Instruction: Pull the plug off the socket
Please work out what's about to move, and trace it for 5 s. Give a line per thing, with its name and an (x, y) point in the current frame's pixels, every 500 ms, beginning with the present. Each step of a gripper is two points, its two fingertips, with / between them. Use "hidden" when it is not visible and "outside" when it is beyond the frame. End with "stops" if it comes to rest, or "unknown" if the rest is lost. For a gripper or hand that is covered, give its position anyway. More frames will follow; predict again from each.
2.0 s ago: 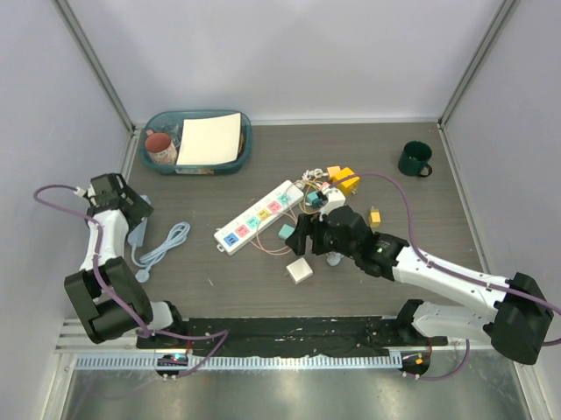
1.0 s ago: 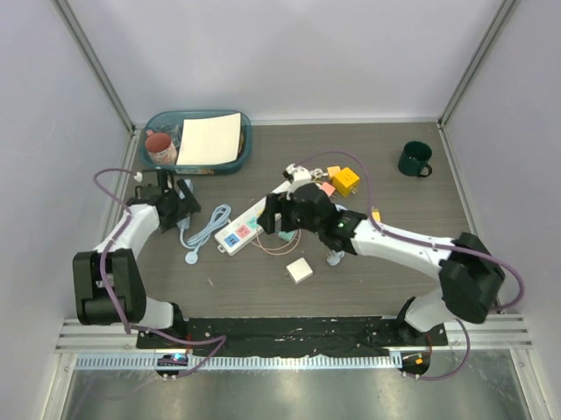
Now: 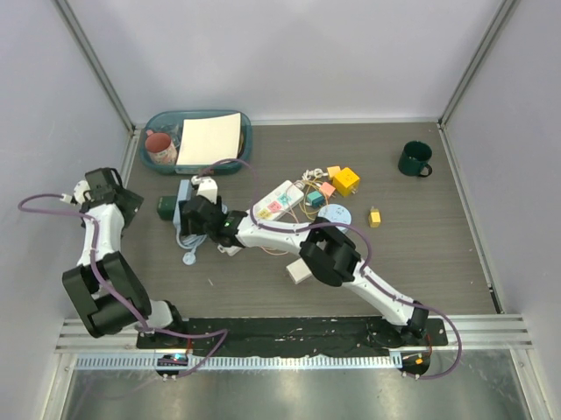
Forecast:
dark green cube plug: (167, 208) (163, 208) (163, 208) (166, 210) (172, 215) (178, 209) (179, 210) (179, 211) (178, 211) (175, 211) (175, 217)
robot's left gripper: (121, 234)/(136, 208) (120, 236)/(136, 211) (114, 239)/(129, 212) (130, 238)/(144, 213) (149, 232)/(166, 209) (154, 227)/(172, 207) (164, 218)/(180, 199) (172, 216)/(186, 199) (179, 214)/(188, 202) (172, 215)/(183, 202) (175, 221)/(186, 208)
robot's right gripper: (182, 225)/(205, 220) (174, 225)/(197, 222) (167, 225)/(190, 222) (181, 225)/(189, 223) (187, 230)/(194, 228) (196, 224)/(202, 223) (197, 224)/(203, 224) (197, 225)/(203, 225) (197, 225)/(203, 225) (196, 225)/(202, 225) (191, 224)/(200, 224)

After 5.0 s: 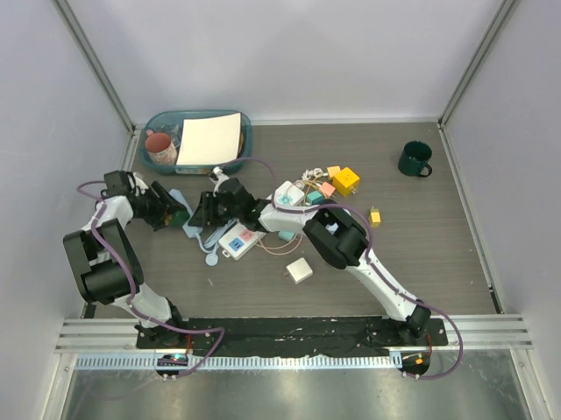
dark green cube plug: (175, 217) (178, 220) (177, 223) (179, 225) (177, 223) (161, 210) (145, 198) (173, 190) (217, 182) (325, 222) (376, 251)
light blue power strip: (185, 213) (186, 216) (185, 219) (188, 221) (188, 220) (189, 219) (179, 226) (172, 231) (171, 234) (167, 238) (167, 239)
robot's left gripper: (175, 221)/(186, 208) (177, 223)/(187, 210) (173, 227)/(185, 215) (176, 229)/(187, 216) (173, 225)/(183, 211) (156, 216)/(169, 202) (136, 200)/(151, 186) (142, 196)/(156, 182) (212, 182)/(228, 175) (326, 225)/(342, 226) (383, 252)/(399, 254)
robot's right gripper: (190, 225)/(200, 224) (188, 231)/(195, 230) (191, 233)/(197, 233) (195, 234)/(200, 234) (196, 232)/(202, 232) (195, 233)/(201, 233) (184, 241)/(191, 241) (192, 221)/(213, 220) (281, 166)/(307, 169) (381, 159)/(408, 170) (395, 165)/(421, 177)

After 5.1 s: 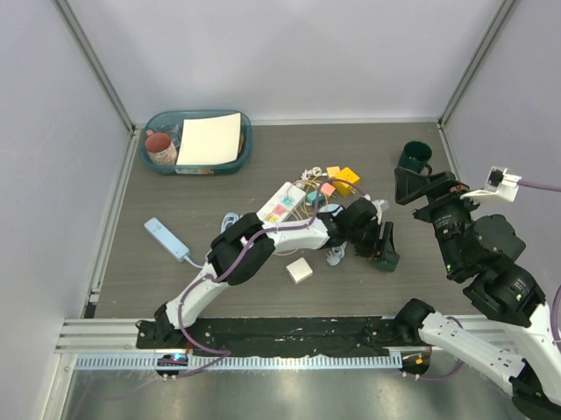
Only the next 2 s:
robot's left gripper: (381, 258)/(397, 260) (370, 245)/(396, 252) (349, 202)/(378, 209) (266, 183)/(296, 191) (237, 205)/(265, 214)
robot's right gripper: (396, 166)/(422, 178) (395, 168)/(421, 180) (385, 180)/(412, 189) (369, 195)/(400, 202) (358, 206)/(389, 212)

